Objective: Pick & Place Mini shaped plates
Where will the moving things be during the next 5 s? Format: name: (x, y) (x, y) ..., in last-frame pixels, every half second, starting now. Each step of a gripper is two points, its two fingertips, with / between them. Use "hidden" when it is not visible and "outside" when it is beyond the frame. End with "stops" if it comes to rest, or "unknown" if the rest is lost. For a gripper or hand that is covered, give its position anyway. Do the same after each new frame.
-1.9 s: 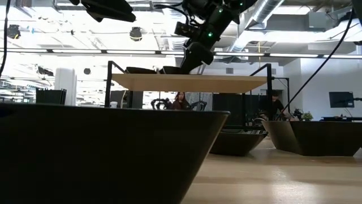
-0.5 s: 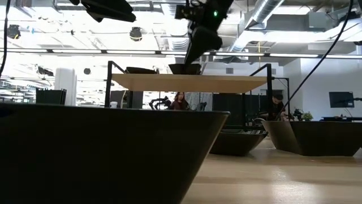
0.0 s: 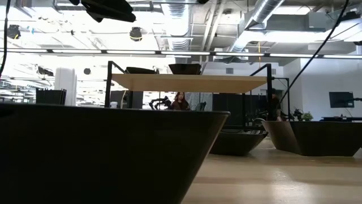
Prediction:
black hexagonal mini plate: (318, 138) (318, 138) (318, 138) (318, 138) (315, 137) (262, 86) (196, 23) (187, 48) (189, 61) (188, 70) (188, 70)
robot's left gripper: (134, 18)/(131, 12) (134, 17)/(130, 10) (135, 16)/(131, 9) (135, 16)/(131, 9) (135, 16)/(131, 9) (135, 15)/(131, 9) (136, 13)/(133, 6) stops
robot's right gripper: (202, 5)/(199, 5) (292, 2)/(283, 10) (334, 112)/(321, 114) (337, 119)/(323, 121) (337, 149)/(325, 147) (304, 111)/(303, 111) (197, 23)/(197, 23) (185, 45)/(185, 45) (185, 53)/(185, 52) (187, 39)/(186, 40) (251, 16)/(248, 21)

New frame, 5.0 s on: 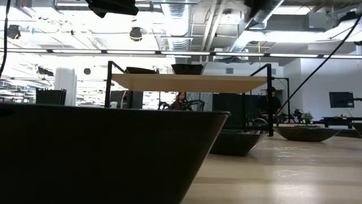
black hexagonal mini plate: (361, 131) (361, 131) (361, 131) (359, 126) (293, 72) (198, 9) (193, 31) (188, 53) (188, 58) (189, 59) (189, 63)
robot's left gripper: (137, 11)/(134, 4) (138, 11)/(134, 3) (139, 11)/(135, 3) (139, 10)/(135, 3) (139, 9)/(136, 1) (139, 9)/(136, 1) (142, 12)/(140, 5) (146, 17)/(144, 11) stops
robot's right gripper: (251, 16)/(248, 21) outside outside outside (307, 20)/(306, 21) (187, 1)/(187, 1) (186, 44)/(186, 44) (185, 45)/(185, 44) (186, 46)/(186, 45) (191, 49)/(191, 49) (192, 50)/(191, 50)

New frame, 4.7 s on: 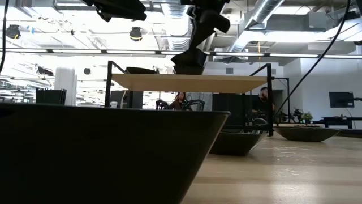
black hexagonal mini plate: (189, 59) (189, 65) (188, 70) (188, 70) (188, 70) (188, 70) (188, 70) (188, 70) (188, 70) hidden hidden
black hexagonal mini plate: hidden hidden hidden hidden hidden hidden hidden hidden hidden (169, 28) (177, 52)
black hexagonal mini plate: (96, 156) (96, 156) (96, 156) (96, 156) (96, 156) (96, 156) (98, 156) (100, 156) (119, 151) (166, 137) (175, 135)
robot's left gripper: (146, 17)/(144, 11) (146, 17)/(144, 11) (144, 12)/(140, 3) outside outside outside outside outside outside (155, 15)/(155, 15) (178, 44)/(178, 44)
robot's right gripper: (190, 49)/(190, 49) (192, 50)/(191, 49) (200, 32)/(198, 31) outside (242, 11)/(239, 12) (228, 12)/(226, 12) (222, 11)/(221, 10) (223, 5)/(221, 6) (223, 5)/(221, 6) (218, 2)/(217, 3) (212, 21)/(211, 22)

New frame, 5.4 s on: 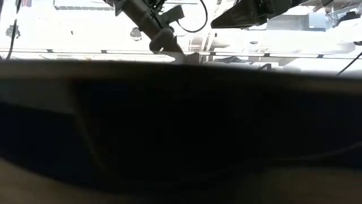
black hexagonal mini plate: (175, 135) (175, 135) (175, 135) (175, 135) (175, 135) (170, 102) (163, 61) (156, 20) (166, 26) (181, 46) (185, 60)
robot's left gripper: (187, 61)/(187, 61) (186, 55)/(186, 56) outside outside (204, 89)/(193, 66) (190, 172)/(177, 173) (207, 62)/(206, 61) outside (145, 35)/(145, 35) (179, 44)/(179, 44) (182, 49)/(183, 49)
robot's right gripper: (212, 23)/(211, 24) (212, 24)/(211, 25) (212, 24)/(211, 25) (217, 12)/(215, 15) (216, 11)/(214, 14) (216, 12)/(213, 15) outside outside outside (226, 4)/(223, 8) (228, 12)/(225, 16)

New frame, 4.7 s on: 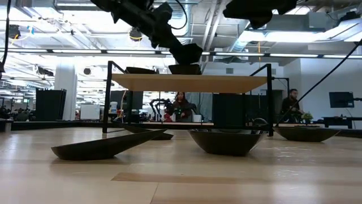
black hexagonal mini plate: (187, 54) (184, 63) (183, 65) (184, 67) stops
black rounded square mini plate: (228, 143) (228, 143) (228, 143) (228, 143) (228, 143) (228, 143) (228, 143) (228, 143) (228, 143) (218, 141) (218, 136)
robot's left gripper: (183, 49)/(183, 49) (182, 51)/(182, 51) (187, 43)/(189, 41) (179, 53)/(180, 53) (180, 51)/(181, 51) (170, 22)/(167, 16) (115, 55)/(107, 50) (111, 17)/(102, 5) (117, 19)/(108, 7) (118, 15)/(110, 2) (117, 9)/outside
robot's right gripper: (227, 8)/(224, 12) (228, 12)/(225, 16) (228, 12)/(225, 16) (228, 11)/(225, 15) (228, 11)/(225, 15) (228, 12)/(226, 17) (214, 39)/(209, 48) (233, 50)/(215, 62) (210, 116)/(210, 115) (219, 143)/(219, 138) (226, 144)/(226, 143)

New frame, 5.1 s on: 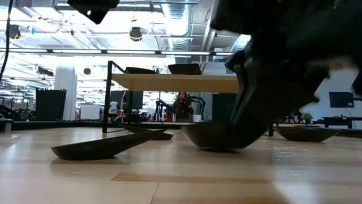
black rounded square mini plate: (218, 135) (191, 55) (179, 44) (169, 34) (159, 33) (153, 36) (149, 42) (145, 50) (141, 58) (140, 67) (140, 72)
robot's left gripper: (116, 3)/outside (143, 17)/(121, 4) (143, 17)/(127, 8) (141, 16)/(125, 7) (131, 12)/(130, 11) (125, 12)/(124, 11) (139, 13)/(138, 13) (150, 22)/(150, 22) (142, 58)/(142, 59) (145, 52)/(146, 53) (144, 25)/(141, 21)
robot's right gripper: (229, 140)/(228, 139) (206, 38)/(206, 38) (195, 30)/(195, 30) (188, 9)/(188, 9) (179, 6)/(177, 8) (177, 9)/(170, 17) outside outside (203, 21)/(199, 26) (203, 22)/(199, 27) (210, 42)/(207, 47)

